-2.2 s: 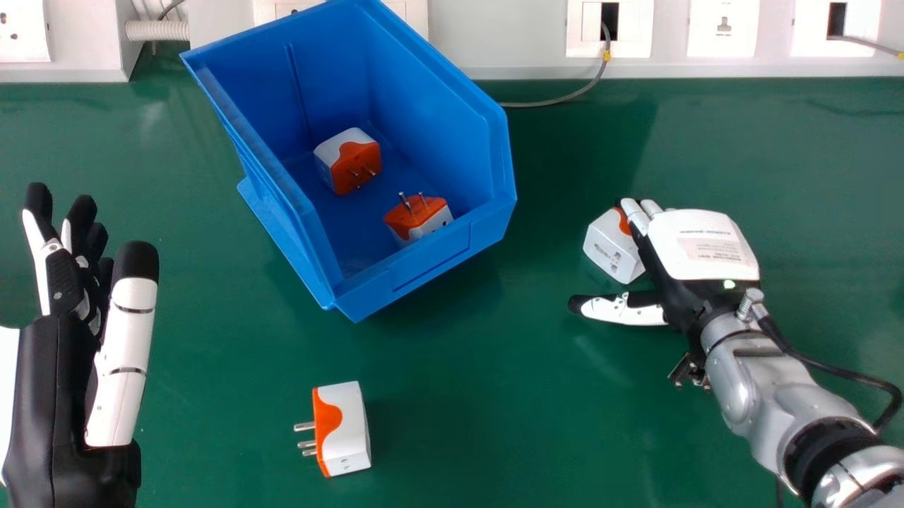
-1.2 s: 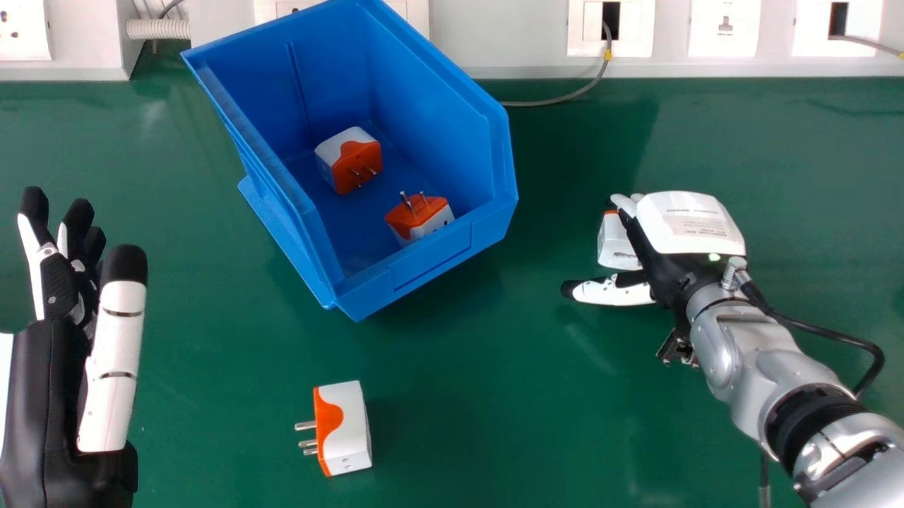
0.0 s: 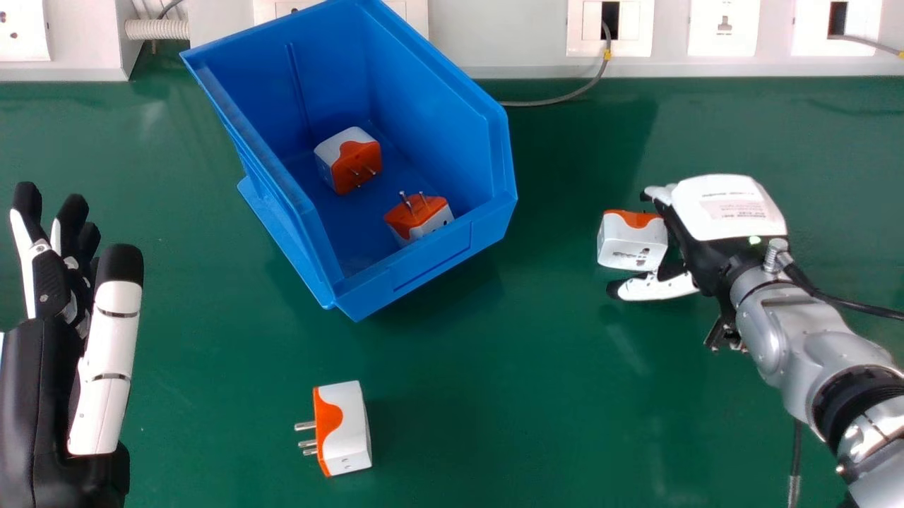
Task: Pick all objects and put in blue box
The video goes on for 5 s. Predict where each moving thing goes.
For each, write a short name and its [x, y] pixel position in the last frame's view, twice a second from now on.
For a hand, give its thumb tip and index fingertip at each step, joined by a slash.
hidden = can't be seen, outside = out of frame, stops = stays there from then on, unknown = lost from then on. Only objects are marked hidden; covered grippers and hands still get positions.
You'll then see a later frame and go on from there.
white and orange plug adapter: [631, 240] [631, 241] [630, 241] [631, 241] [629, 247] [624, 256] [624, 234] [621, 215] [591, 239] [505, 211] [406, 132]
left robot hand: [121, 255]/[27, 190] [109, 259]/[17, 192] [86, 267]/[9, 198] [58, 278]/[3, 208] [36, 280]/[0, 211] [29, 268]/[0, 203] [45, 262]/[0, 194] [79, 253]/[0, 179] [100, 241]/[0, 172] [112, 241]/[12, 171] [125, 247]/[28, 176]
right robot hand: [613, 289]/[646, 195] [607, 298]/[637, 208] [606, 292]/[635, 208] [609, 282]/[635, 207] [618, 282]/[637, 214] [632, 289]/[638, 226] [627, 268]/[636, 205] [618, 253]/[631, 185] [586, 277]/[601, 205] [503, 253]/[514, 168] [410, 170]/[412, 88]

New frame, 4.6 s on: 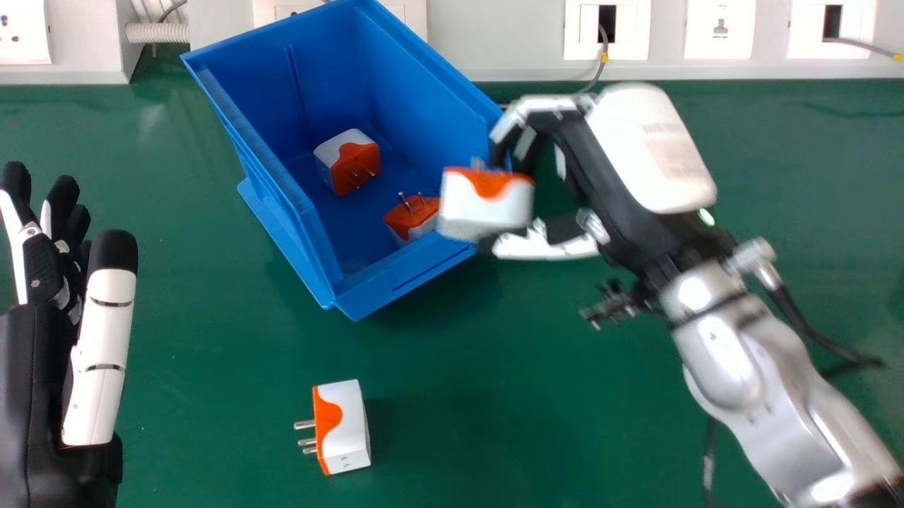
white and orange plug adapter: [484, 203] [387, 114] [370, 146] [354, 178] [339, 204] [333, 207] [327, 210] [329, 211] stops
left robot hand: [114, 241]/[16, 171] [127, 248]/[31, 178] [133, 255]/[34, 183] [138, 261]/[37, 189] [142, 266]/[40, 194] [140, 265]/[41, 195] [138, 263]/[42, 197] [134, 259]/[37, 195] [130, 255]/[30, 191] stops
right robot hand: [484, 246]/[494, 158] [391, 151]/[391, 71] [391, 165]/[387, 89] [391, 178]/[382, 107] [395, 201]/[386, 123] [416, 261]/[422, 129] [437, 321]/[458, 136] [426, 401]/[428, 240] [407, 485]/[381, 369] [359, 506]/[326, 391] [304, 504]/[273, 368]

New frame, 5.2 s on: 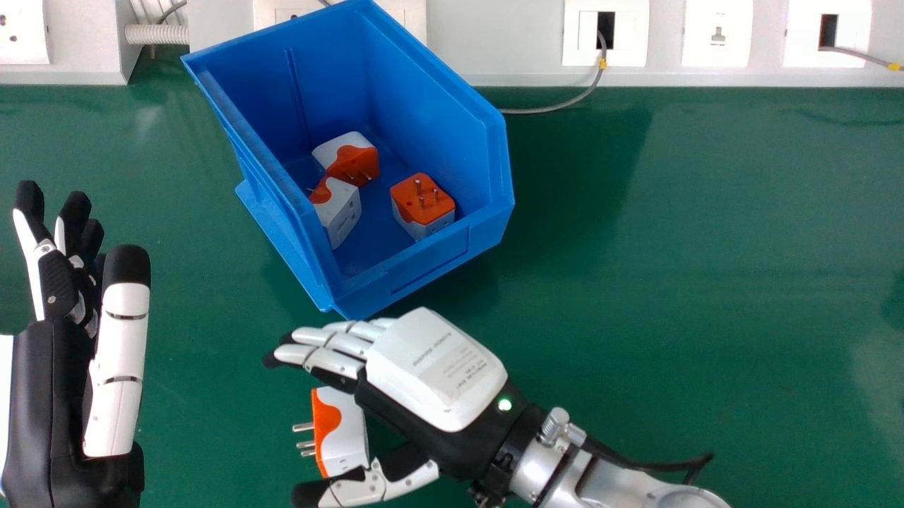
white and orange plug adapter: [338, 430] [338, 430] [336, 428] [338, 426] [340, 423] [343, 419] [351, 409] [363, 409] [395, 408] [452, 307] [423, 203]
left robot hand: [129, 255]/[30, 189] [126, 255]/[30, 188] [121, 258]/[24, 189] [119, 257]/[20, 187] [112, 253]/[11, 182] [97, 251]/[3, 182] [92, 248]/[19, 184] [91, 245]/[32, 184] [95, 240]/[38, 181] [107, 233]/[14, 163] [111, 239]/[10, 169]
right robot hand: [299, 494]/[270, 358] [314, 500]/[284, 380] [319, 500]/[284, 385] [310, 490]/[276, 375] [308, 483]/[275, 378] [320, 477]/[281, 397] [332, 473]/[300, 395] [344, 476]/[317, 398] [368, 479]/[341, 390] [413, 374]/[395, 279] [379, 268]/[363, 180]

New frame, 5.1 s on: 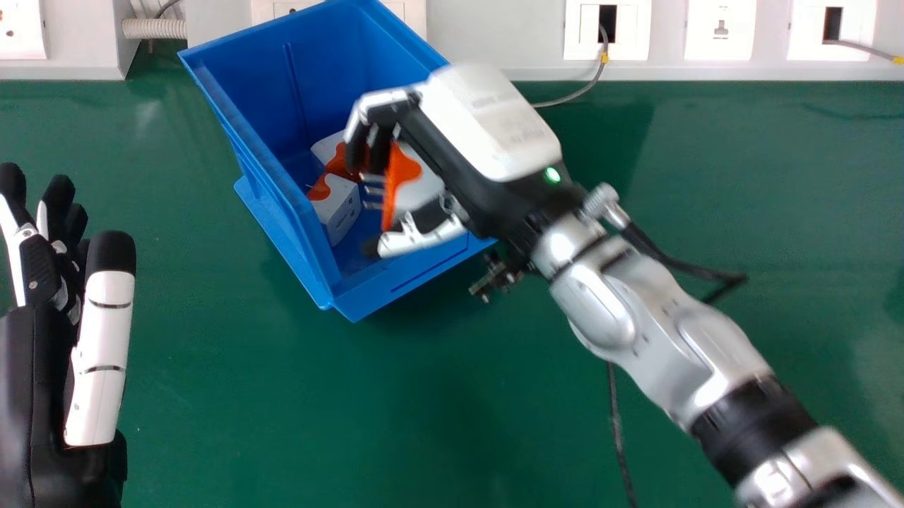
white and orange plug adapter: [333, 206] [338, 205] [333, 203] [329, 200] [317, 191] [308, 183] [314, 185] [308, 191] stops
white and orange plug adapter: [412, 183] [359, 123] [372, 141] [367, 162] [358, 204] [352, 237] stops
left robot hand: [112, 241]/[10, 172] [106, 253]/[4, 183] [97, 270]/[12, 208] [91, 275]/[22, 218] [97, 267]/[10, 206] [105, 262]/[0, 193] [118, 253]/[12, 181] [137, 244]/[34, 176] [151, 251]/[53, 187] [165, 257]/[73, 197] [177, 262]/[89, 206]
right robot hand: [369, 248]/[352, 162] [319, 186]/[304, 99] [343, 198]/[325, 119] [339, 204]/[325, 112] [334, 208]/[332, 82] [329, 205]/[339, 52] [352, 180]/[392, 13] [495, 256]/[541, 74] [582, 246]/[609, 113] [669, 236]/[677, 152] [739, 229]/[732, 183]

